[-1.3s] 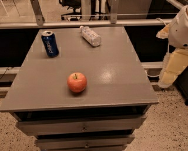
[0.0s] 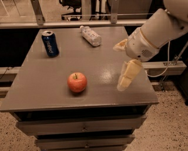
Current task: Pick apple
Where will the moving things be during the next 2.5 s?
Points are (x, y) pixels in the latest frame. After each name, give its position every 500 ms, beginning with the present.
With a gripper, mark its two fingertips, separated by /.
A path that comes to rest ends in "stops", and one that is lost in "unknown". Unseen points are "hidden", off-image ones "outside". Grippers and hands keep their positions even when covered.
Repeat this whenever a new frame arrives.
red apple: (77, 83) (77, 83) (77, 83) (77, 82) (79, 81) (80, 79)
robot gripper: (120, 90)/(113, 48) (103, 93)/(98, 56) (91, 95)/(88, 61) (85, 95)/(83, 64) (83, 91)/(81, 66) (81, 88)/(79, 69)

